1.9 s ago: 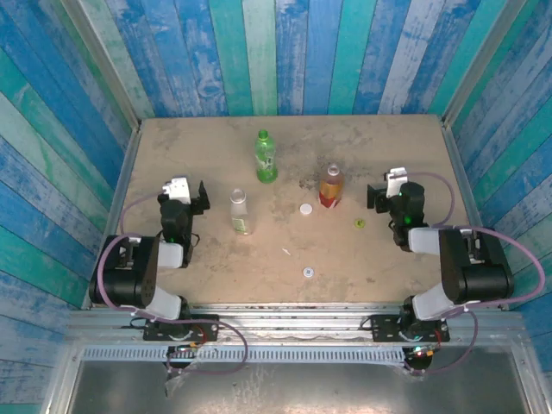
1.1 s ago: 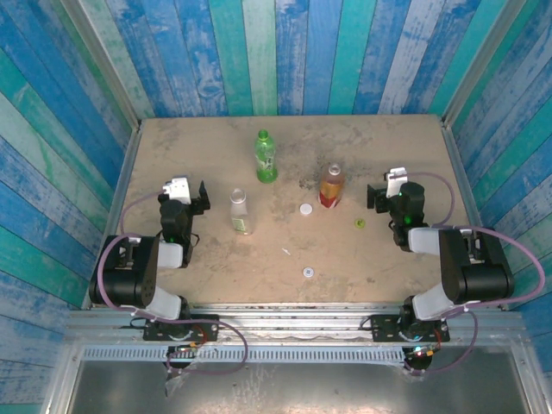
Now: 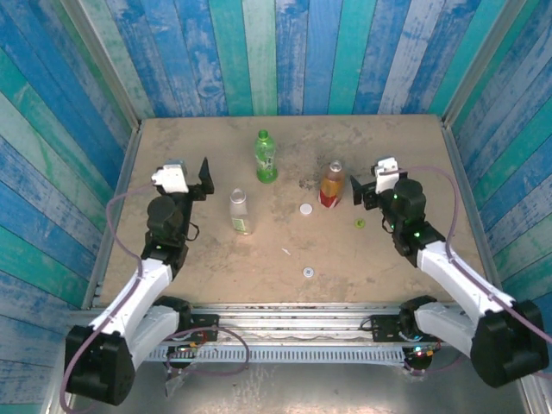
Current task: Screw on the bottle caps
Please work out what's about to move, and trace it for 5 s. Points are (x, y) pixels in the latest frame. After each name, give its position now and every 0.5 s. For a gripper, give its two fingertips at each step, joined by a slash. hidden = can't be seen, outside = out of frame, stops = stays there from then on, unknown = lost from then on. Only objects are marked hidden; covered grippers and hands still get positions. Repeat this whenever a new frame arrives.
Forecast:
robot's left gripper: (172, 161)/(205, 160) (198, 172)/(230, 179) (219, 199)/(248, 207) (225, 202)/(254, 209) (230, 204)/(256, 211) (233, 207)/(252, 212) (233, 208)/(251, 215) stops
robot's right gripper: (353, 177)/(385, 167) (327, 189)/(357, 175) (293, 209)/(319, 189) (289, 212)/(315, 192) (289, 213)/(314, 193) (294, 212)/(321, 195) (285, 212)/(312, 199) (286, 212)/(314, 203) (286, 215)/(313, 208) (286, 213)/(304, 208) (286, 211)/(299, 208)

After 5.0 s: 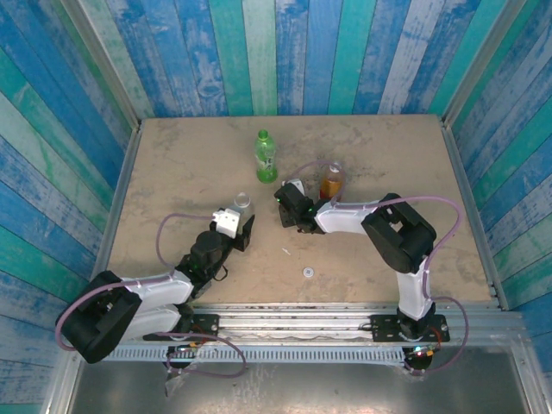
clear plastic bottle: (243, 216) (254, 221) (261, 224) (264, 229) (274, 236) (278, 236) (280, 236) (279, 235) (286, 237) (290, 239) (290, 240)
robot's left gripper: (236, 210)/(253, 217) (248, 214)/(264, 224) (256, 217)/(269, 229) (259, 221)/(272, 233) (273, 229)/(282, 244) (278, 226)/(288, 245) (276, 222)/(287, 240) (276, 222)/(288, 241) (285, 228)/(291, 245) (291, 227)/(297, 251) (285, 224)/(294, 249)
robot's right gripper: (286, 211)/(299, 208) (295, 221)/(308, 216) (287, 212)/(301, 207) (292, 214)/(302, 210) (314, 231)/(325, 227) (315, 233)/(335, 226) (318, 231)/(342, 223) (318, 228)/(343, 219) (321, 227)/(347, 219) (325, 225)/(352, 218) (326, 225)/(353, 218)

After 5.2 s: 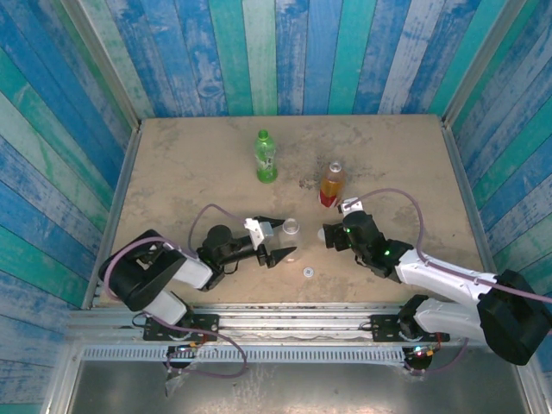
clear plastic bottle: (290, 240) (290, 240) (291, 240) (292, 240) (292, 240) (292, 240) (292, 240) (290, 238) (286, 234) (283, 229) (281, 228)
robot's left gripper: (285, 223)/(295, 248) (289, 225)/(297, 246) (292, 226)/(299, 244) (293, 228)/(299, 246) (293, 228)/(299, 246) (292, 229)/(299, 246) (292, 229)/(299, 246) (292, 228)/(298, 245) (288, 220)/(296, 236) (281, 215)/(290, 231) (278, 214)/(287, 229)
robot's right gripper: (325, 226)/(354, 218) (326, 227)/(355, 219) (327, 224)/(356, 217) (322, 232)/(346, 224) (320, 241)/(337, 234) (317, 238)/(332, 232) (318, 237)/(330, 232) (318, 232)/(330, 227) (315, 218)/(328, 211) (312, 235)/(329, 225) (306, 241)/(321, 232)

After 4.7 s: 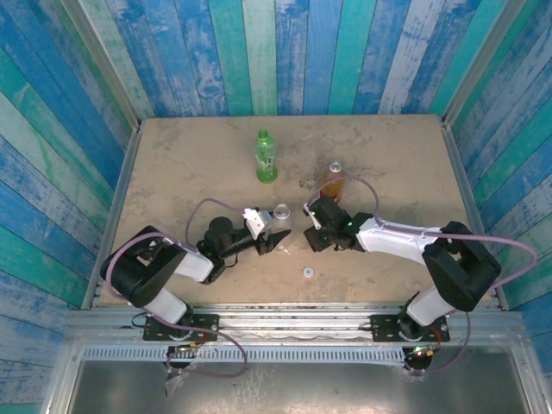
robot's right gripper: (308, 238)/(324, 228) (306, 238)/(318, 231) (308, 237)/(318, 231) (306, 226)/(317, 219) (296, 209)/(306, 201) (280, 204)/(290, 195) (277, 210)/(286, 201) (275, 212)/(284, 202) (275, 213)/(284, 203) (275, 214)/(284, 203) (275, 210)/(287, 197)

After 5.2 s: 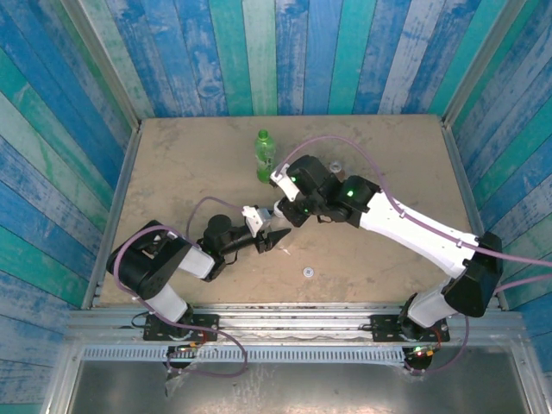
white bottle cap: (280, 209) (280, 209) (281, 209) (281, 209) (281, 209) (281, 209) (281, 209) (281, 210) (284, 212) (289, 217) (290, 220)
robot's right gripper: (279, 208)/(286, 200) (279, 207)/(284, 202) (281, 208)/(289, 201) (280, 204)/(289, 197) (280, 207)/(286, 203) (286, 216)/(293, 211) (280, 204)/(286, 201) (288, 222)/(292, 219) (296, 219)/(307, 197) (299, 236)/(298, 213) (293, 232)/(290, 214)

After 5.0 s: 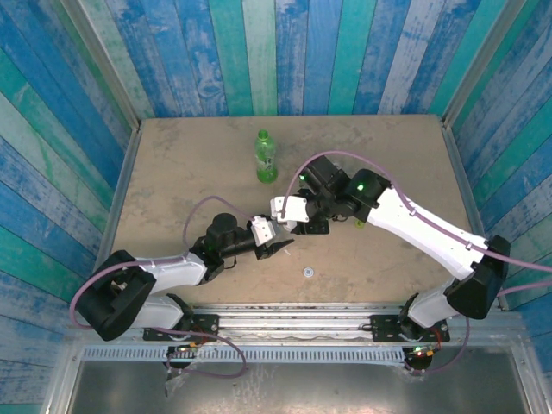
clear plastic bottle: (282, 232) (282, 232) (278, 218) (280, 219) (278, 225) (277, 229) (276, 229) (275, 227) (277, 229) stops
white bottle cap: (290, 220) (289, 220) (292, 205) (295, 207) hidden hidden (291, 220) (290, 217) (292, 223) hidden hidden
robot's left gripper: (286, 222)/(293, 240) (286, 221)/(292, 240) (282, 205)/(292, 222) (283, 205)/(293, 222) (285, 210)/(292, 229) (285, 214)/(291, 233) (283, 215)/(290, 234) (280, 211)/(288, 229) (284, 215)/(291, 234) stops
robot's right gripper: (293, 232)/(290, 214) (292, 229)/(290, 215) (287, 210)/(296, 201) (294, 218)/(308, 198) (300, 235)/(297, 211) (297, 232)/(294, 215) (294, 230)/(294, 216) (288, 222)/(297, 213) (300, 235)/(303, 212) (296, 236)/(293, 215) (295, 234)/(293, 220)

